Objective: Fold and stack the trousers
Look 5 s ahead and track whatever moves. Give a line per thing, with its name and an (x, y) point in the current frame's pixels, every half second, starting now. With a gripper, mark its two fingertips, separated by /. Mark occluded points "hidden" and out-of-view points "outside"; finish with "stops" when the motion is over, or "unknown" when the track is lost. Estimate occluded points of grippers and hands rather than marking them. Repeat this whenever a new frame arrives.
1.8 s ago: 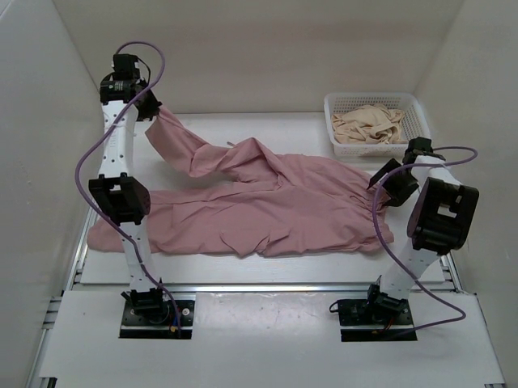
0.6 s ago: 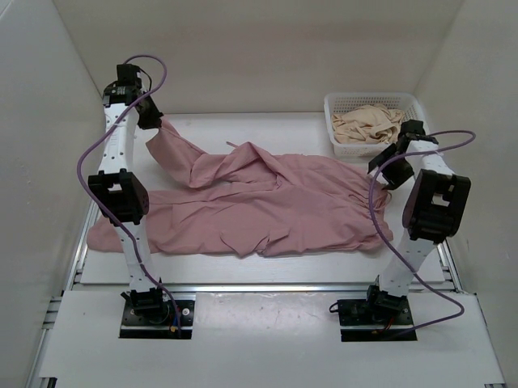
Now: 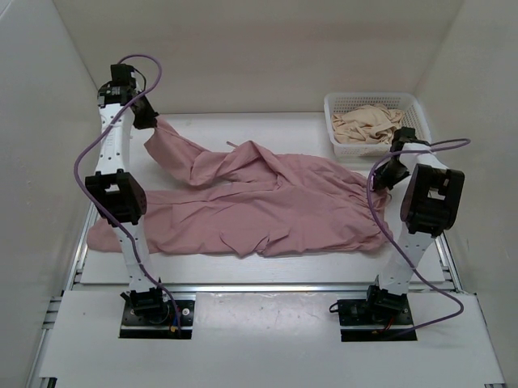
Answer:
pink cargo trousers: (254, 204) (245, 202) (243, 206) (241, 209) (240, 208) (243, 204) (248, 202) (248, 202) (244, 197) stops
robot's left gripper: (154, 125)/(154, 125) (122, 112)/(122, 112) (132, 157)/(146, 146) (143, 158)/(158, 149) (160, 161)/(160, 161) (128, 132)/(128, 132) (137, 142)/(153, 130) (151, 162)/(161, 156) (154, 144)/(154, 144) (147, 134)/(164, 119) (116, 198)/(131, 181)
robot's right gripper: (376, 190)/(376, 190) (393, 190)/(393, 190) (394, 195)/(394, 195) (389, 193)/(389, 193) (388, 192)/(388, 192) (396, 184)/(396, 184) (388, 159)/(406, 176) (386, 172)/(404, 189) (387, 170)/(405, 186) (372, 183)/(392, 202) (364, 223)/(378, 243)

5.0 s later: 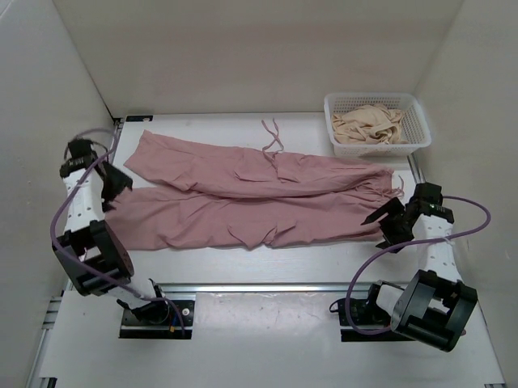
robot's left gripper: (116, 207)/(131, 189) (130, 240)/(137, 230) (120, 240)/(134, 219) (94, 238)/(107, 216) (113, 240)/(126, 220) (125, 245)/(138, 223) (117, 249)/(130, 227) (115, 238)/(130, 218) (132, 240)/(148, 219) (133, 243)/(149, 221) (118, 253)/(130, 230)
robot's right gripper: (363, 224)/(377, 244) (361, 216)/(373, 236) (359, 215)/(372, 236) stops

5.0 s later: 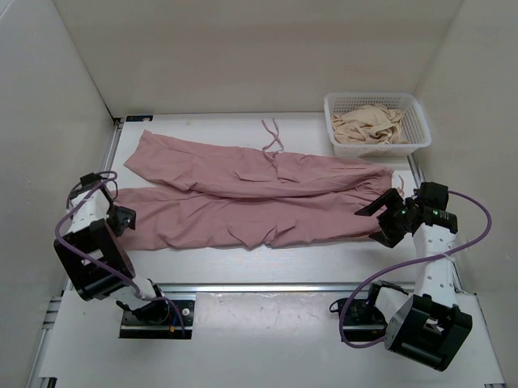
robot's left gripper: (120, 253)/(132, 230) (114, 258)/(125, 236) (132, 247)/(146, 224) (126, 252)/(139, 230) (123, 254)/(135, 232) (123, 253)/(134, 231) (145, 239)/(160, 219) (167, 245)/(184, 227) (148, 229)/(164, 209) (103, 254)/(115, 233) (103, 255)/(110, 240)

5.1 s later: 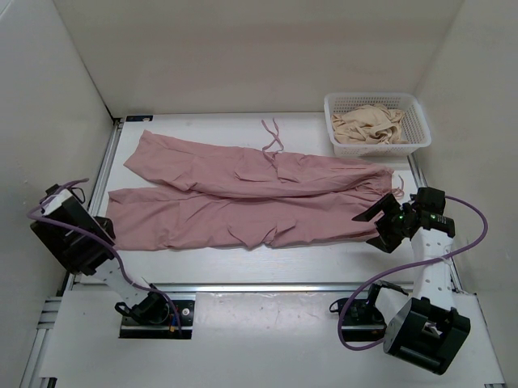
pink cargo trousers: (241, 195) (241, 195) (241, 195) (241, 195) (241, 195) (241, 195) (241, 195) (243, 194) (249, 189) (255, 181) (253, 181)
robot's left gripper: (105, 254)/(113, 237) (116, 248)/(125, 231) (118, 242)/(123, 231) (127, 248)/(137, 229) (127, 244)/(135, 230) (130, 240)/(133, 234) (139, 214)/(154, 198) (159, 219)/(175, 206) (168, 201)/(184, 190) (171, 185)/(191, 174) (119, 210)/(134, 192)
robot's right gripper: (354, 219)/(367, 240) (354, 219)/(367, 239) (355, 218)/(367, 239) (355, 218)/(367, 239) (355, 217)/(367, 238) (355, 217)/(367, 238) (357, 221)/(364, 235) (363, 225)/(371, 240) (371, 227)/(379, 243) (378, 225)/(378, 225) (377, 219)/(383, 230)

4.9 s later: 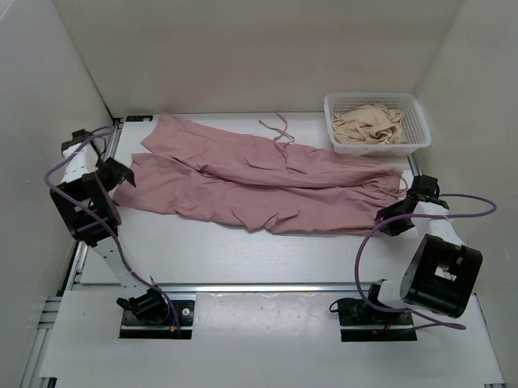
pink cargo trousers: (253, 181) (253, 181) (255, 181) (256, 181) (257, 179) (257, 189) (253, 196) (258, 190) (272, 184) (278, 183) (278, 183)
robot's left gripper: (120, 204)/(136, 186) (134, 209)/(144, 197) (133, 190)/(133, 190) (133, 182)/(133, 182) (134, 182)/(134, 182) (125, 165)/(125, 165) (100, 185)/(100, 185) (130, 135)/(130, 135) (153, 116)/(153, 116) (167, 120)/(184, 106) (136, 145)/(149, 133)
robot's right gripper: (378, 220)/(383, 229) (375, 214)/(386, 234) (374, 227)/(381, 242) (377, 229)/(382, 241) (379, 226)/(379, 226) (402, 220)/(402, 220) (396, 241)/(396, 241) (405, 226)/(405, 226) (408, 213)/(408, 213) (409, 201)/(418, 216) (393, 211)/(406, 235)

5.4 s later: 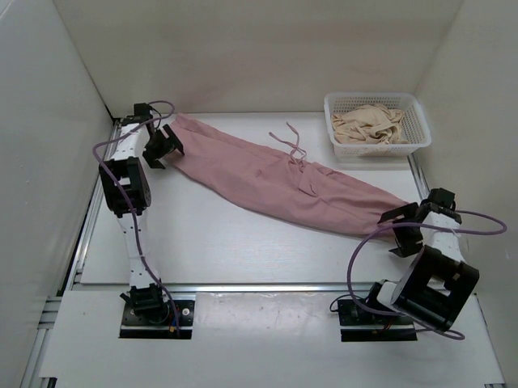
pink cargo trousers: (278, 183) (280, 179) (278, 179) (265, 211) (263, 217) (263, 217) (263, 218) (263, 213) (263, 207) stops
robot's left gripper: (164, 168)/(182, 155) (180, 153)/(180, 153) (155, 143)/(155, 143) (131, 199)/(150, 182) (122, 187)/(141, 170) (142, 195)/(161, 181) (154, 183)/(154, 183) (135, 163)/(135, 163) (130, 174)/(148, 160) (134, 198)/(152, 182) (144, 183)/(144, 183)
robot's right gripper: (381, 224)/(391, 249) (388, 224)/(388, 224) (402, 194)/(402, 194) (388, 221)/(400, 246) (404, 213)/(404, 213) (384, 200)/(397, 219) (383, 212)/(383, 212) (395, 210)/(395, 210) (384, 195)/(398, 213) (381, 194)/(400, 214) (380, 198)/(400, 217)

